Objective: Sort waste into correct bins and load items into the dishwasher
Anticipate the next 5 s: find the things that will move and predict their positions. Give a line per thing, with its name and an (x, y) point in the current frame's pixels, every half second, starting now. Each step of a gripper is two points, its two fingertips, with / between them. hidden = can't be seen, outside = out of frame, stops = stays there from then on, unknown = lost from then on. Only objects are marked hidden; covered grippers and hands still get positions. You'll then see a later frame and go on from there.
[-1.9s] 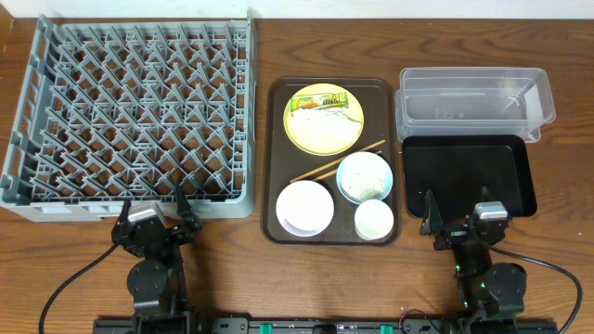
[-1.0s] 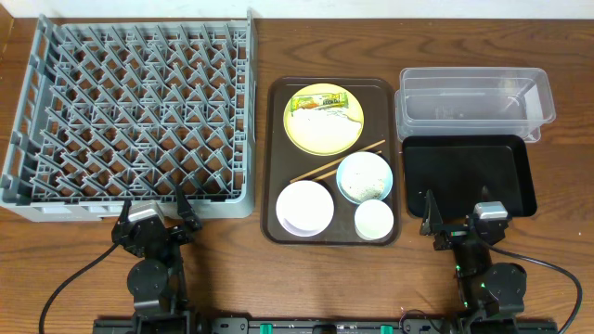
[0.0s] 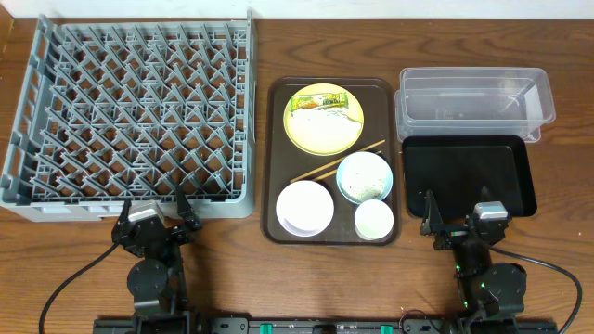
green and yellow snack wrapper: (319, 101) (319, 101) (319, 101) (319, 101) (319, 101) (319, 101) (319, 101) (319, 101) (318, 103) (316, 105) (321, 83)
crumpled white napkin: (327, 120) (327, 120) (327, 120) (327, 120) (327, 120) (327, 120) (327, 120) (327, 120) (329, 120) (332, 121) (337, 110)
robot's right gripper: (429, 191)/(480, 188) (429, 191)/(480, 188) (429, 191)/(480, 188) (433, 190)/(484, 188) (445, 179)/(503, 174) (423, 111)/(482, 87) (372, 52)/(411, 35) (315, 91)/(348, 71) (308, 120)/(333, 95) (320, 123)/(328, 113) (327, 111)/(327, 111)

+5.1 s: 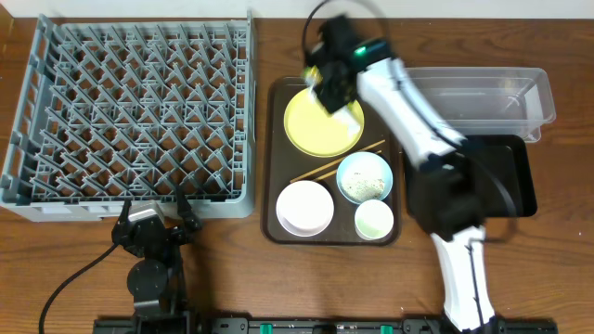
green and yellow snack wrapper: (323, 78) (483, 65) (492, 94) (484, 95) (484, 104) (483, 113) hidden hidden hidden (483, 117) (483, 117)
crumpled white napkin: (338, 108) (464, 71) (471, 86) (466, 84) (464, 94) (462, 103) (461, 107) (461, 107) (461, 107) hidden hidden
robot's right gripper: (332, 95)/(332, 95) (483, 47)/(483, 47) (503, 72)/(503, 72) (496, 76)/(496, 82) (490, 55)/(495, 78) (420, 40)/(461, 54) (360, 98)/(408, 90) (341, 109)/(388, 96) (344, 114)/(391, 100) (346, 140)/(392, 128) (344, 162)/(378, 154)

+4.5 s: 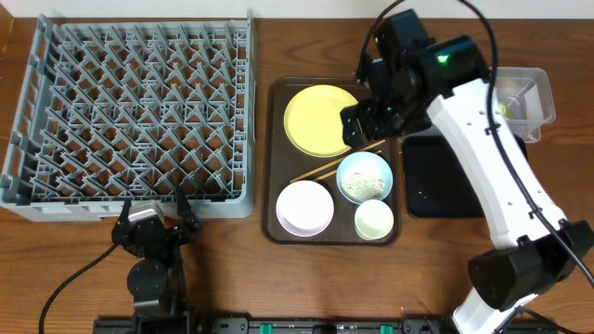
light blue bowl: (364, 177) (364, 177) (364, 177) (367, 175) (369, 170) (394, 150) (436, 144) (454, 154) (452, 166) (461, 161) (477, 157)
leftover rice: (364, 182) (364, 182) (364, 182) (367, 180) (369, 174) (394, 153) (437, 149) (459, 165) (460, 186) (463, 191) (465, 190)
robot's right gripper: (346, 140)/(392, 128) (344, 162)/(378, 154) (329, 182)/(351, 176) (342, 182)/(342, 182) (345, 179)/(345, 179) (347, 157)/(347, 157) (430, 129)/(430, 129) (434, 159)/(434, 159) (448, 163)/(448, 163) (473, 153)/(473, 153) (485, 151)/(485, 151)

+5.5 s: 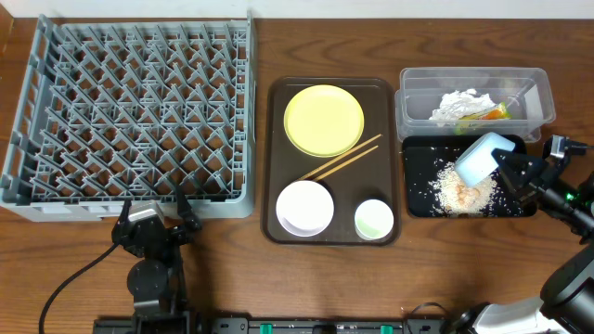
light blue bowl: (484, 160) (484, 160) (485, 158) (474, 146) (440, 111) (379, 140) (370, 165) (364, 177) stops
robot's right gripper: (494, 152)/(494, 152) (496, 150)/(496, 150) (496, 149)/(496, 149) (481, 144)/(481, 144) (420, 105)/(420, 105) (351, 151)/(351, 151) (343, 181)/(343, 181) (344, 191)/(350, 188) (334, 167)/(353, 159) (310, 168)/(334, 154) (305, 181)/(327, 167)

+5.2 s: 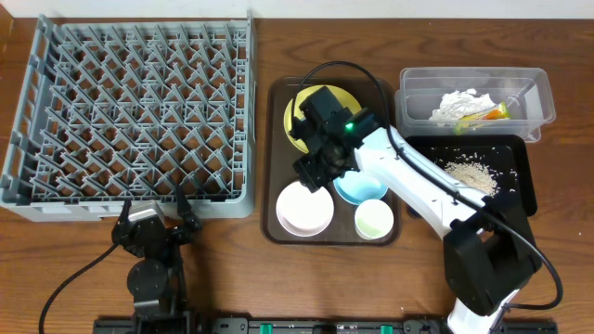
white cup: (374, 219) (374, 219) (374, 219) (374, 219) (373, 221) (372, 192) (369, 134) (361, 112) (339, 99) (313, 112) (287, 125)
robot's left gripper: (131, 196)/(179, 185) (131, 196)/(179, 185) (131, 196)/(179, 185) (131, 196)/(179, 185) (131, 196)/(179, 185) (136, 193)/(184, 184) (150, 163)/(198, 161) (230, 104)/(248, 99) (259, 139)/(258, 108) (263, 144)/(263, 125) (265, 145)/(266, 129)
robot's right gripper: (300, 182)/(321, 168) (290, 190)/(307, 180) (335, 189)/(359, 183) (376, 213)/(399, 212) (383, 227)/(388, 227) (384, 216)/(384, 216) (385, 124)/(385, 124) (378, 111)/(378, 111) (350, 98)/(350, 98) (312, 106)/(312, 106) (277, 125)/(277, 125)

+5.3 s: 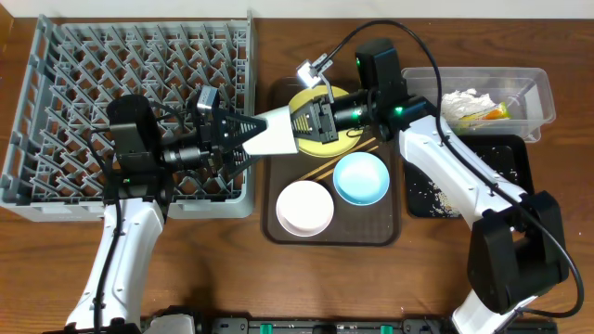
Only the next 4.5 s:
white cup: (271, 133) (268, 137) (269, 137) (265, 130) (241, 105) (210, 44) (179, 26) (186, 53) (195, 100) (201, 148)
robot's left gripper: (266, 147)/(266, 131) (267, 149)/(266, 133) (267, 147)/(266, 137) (267, 142)/(266, 134) (239, 117)/(240, 110) (209, 56)/(212, 50) (177, 40)/(183, 27) (166, 59)/(185, 41) (184, 93)/(211, 77) (188, 149)/(217, 137)
robot's right gripper: (277, 129)/(277, 129) (273, 134)/(273, 134) (273, 135)/(273, 135) (276, 134)/(280, 125) (336, 92)/(345, 82) (328, 105)/(346, 95) (330, 107)/(352, 99) (331, 111)/(354, 103) (332, 114)/(356, 107) (333, 115)/(359, 108)

